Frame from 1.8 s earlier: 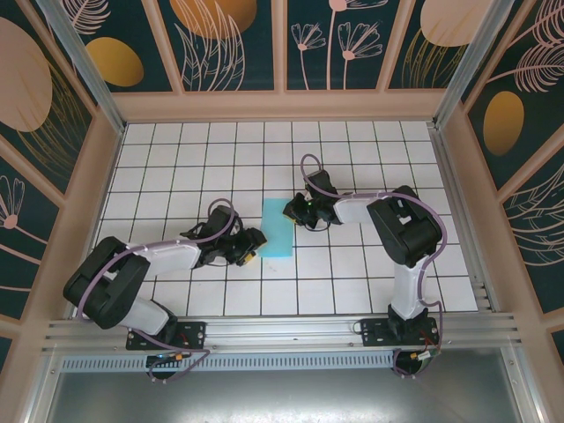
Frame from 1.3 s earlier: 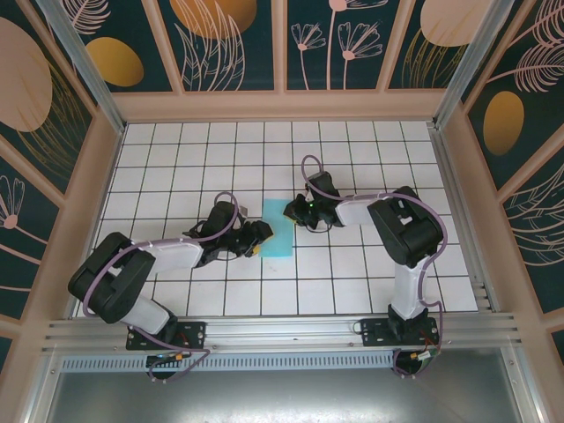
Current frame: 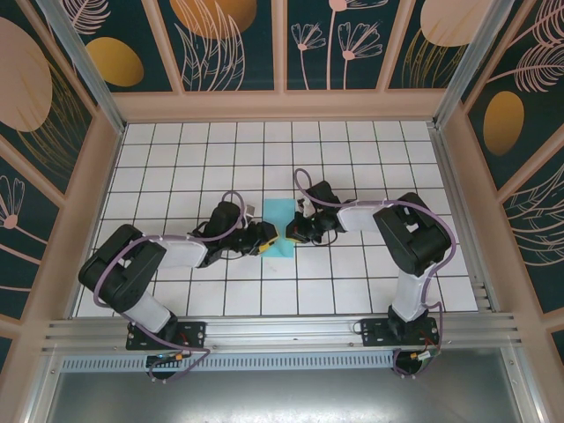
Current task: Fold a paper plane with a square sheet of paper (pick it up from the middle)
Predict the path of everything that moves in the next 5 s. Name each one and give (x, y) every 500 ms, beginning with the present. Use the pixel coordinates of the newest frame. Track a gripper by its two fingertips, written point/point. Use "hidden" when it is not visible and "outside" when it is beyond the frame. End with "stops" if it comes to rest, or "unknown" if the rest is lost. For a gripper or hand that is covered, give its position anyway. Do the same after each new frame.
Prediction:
robot's left gripper: (273, 242)/(279, 235) (279, 235)/(285, 228) (279, 236)/(282, 232) (279, 235)/(282, 233) (279, 235)/(282, 233) (281, 232)/(284, 230) stops
robot's right gripper: (286, 237)/(287, 237) (289, 232)/(291, 233) (289, 223)/(294, 226) (287, 228)/(290, 230) (286, 230)/(286, 230) (290, 231)/(290, 231) (292, 230)/(292, 230) stops

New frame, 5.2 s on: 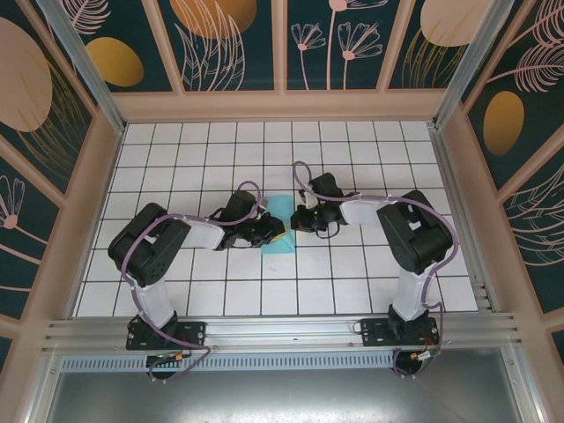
robot's right gripper: (291, 226)/(292, 226) (292, 227)/(292, 227) (291, 227)/(292, 227) (291, 227)/(291, 227) (293, 221)/(297, 222) (294, 225)/(295, 225) (289, 238)/(289, 238) (288, 245)/(288, 245) stops

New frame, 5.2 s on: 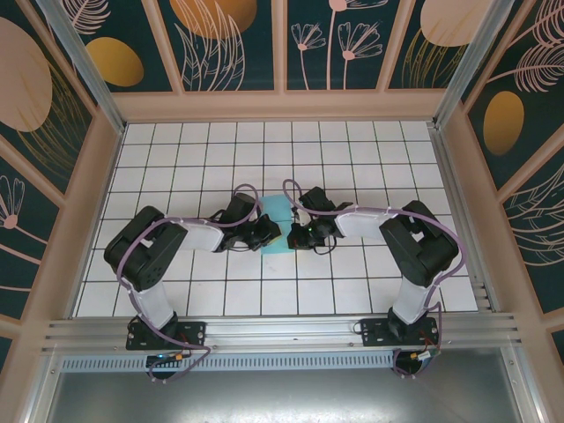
robot's left gripper: (279, 235)/(281, 234) (285, 237)/(286, 237) (283, 237)/(283, 236) (259, 222)/(260, 221) (272, 218)/(273, 218) (269, 226)/(269, 225) (265, 211)/(265, 211) (275, 228)/(275, 228) stops
robot's right gripper: (291, 246)/(291, 246) (291, 246)/(291, 246) (291, 247)/(291, 247) (291, 247)/(291, 247) (291, 247)/(291, 247) (291, 247)/(291, 247) (292, 246)/(292, 246) (289, 240)/(290, 240) (284, 233)/(284, 233) (289, 241)/(289, 241) (300, 249)/(300, 249)

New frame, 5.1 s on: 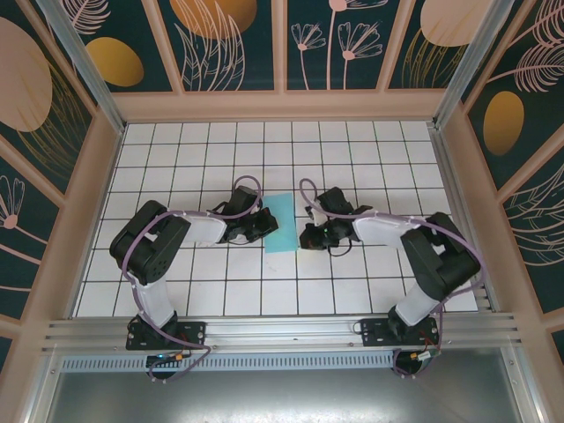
light blue paper: (279, 223) (279, 223) (279, 223) (279, 223) (280, 223) (280, 222) (274, 214) (264, 202) (218, 196) (219, 201) (234, 202)
robot's left gripper: (275, 227)/(276, 227) (265, 204)/(282, 194) (245, 222)/(266, 209) (255, 226)/(270, 216) (264, 228)/(274, 221) (270, 226)/(280, 221) (279, 222)/(282, 221) (268, 201)/(269, 201) (227, 193)/(228, 193) (233, 211)/(234, 211) (250, 214)/(252, 214)
robot's right gripper: (302, 245)/(302, 245) (297, 211)/(307, 214) (287, 215)/(296, 217) (284, 215)/(284, 215) (290, 216)/(290, 216) (293, 214)/(293, 214) (295, 204)/(303, 209) (325, 189)/(343, 199) (341, 195)/(361, 207) (346, 198)/(367, 211) (346, 201)/(366, 214)

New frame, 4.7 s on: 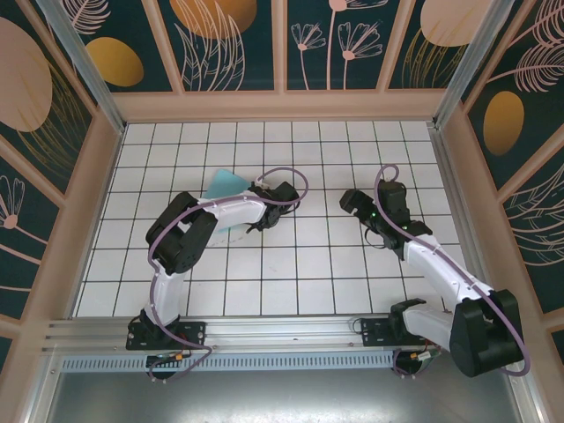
light blue paper: (223, 202) (241, 203) (228, 202) (228, 202) (248, 203) (266, 207) (273, 209) (274, 211) (275, 215) (281, 223) (281, 222)
robot's left gripper: (244, 212)/(246, 212) (246, 204)/(248, 204) (234, 197)/(235, 197) (248, 211)/(250, 211) (263, 214)/(270, 216) (293, 197)/(310, 199) (245, 195)/(271, 190) (199, 217)/(224, 202) (191, 219)/(214, 202) (196, 220)/(220, 204) (224, 213)/(239, 205)
robot's right gripper: (346, 199)/(367, 212) (345, 201)/(365, 215) (344, 201)/(364, 215) (344, 203)/(364, 217) (344, 203)/(364, 217) (345, 203)/(365, 216) (319, 192)/(339, 202) (254, 185)/(267, 188) (249, 214)/(261, 215) (254, 230)/(266, 227) (265, 217)/(284, 217)

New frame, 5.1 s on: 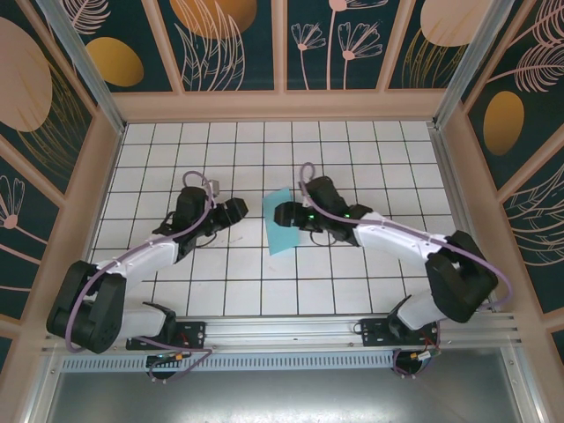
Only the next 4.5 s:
robot's left gripper: (233, 213)/(246, 206) (262, 216)/(271, 212) (269, 215)/(276, 212) (272, 218)/(277, 214) (273, 220)/(277, 218) (273, 220)/(277, 218) (270, 211)/(276, 209) (266, 213)/(268, 212) stops
robot's right gripper: (277, 216)/(295, 218) (294, 232)/(309, 238) (291, 238)/(302, 243) (293, 240)/(298, 243) (299, 242)/(300, 242) (290, 231)/(290, 231) (282, 226)/(282, 226) (279, 225)/(279, 225) (276, 225)/(277, 225) (274, 224)/(274, 224)

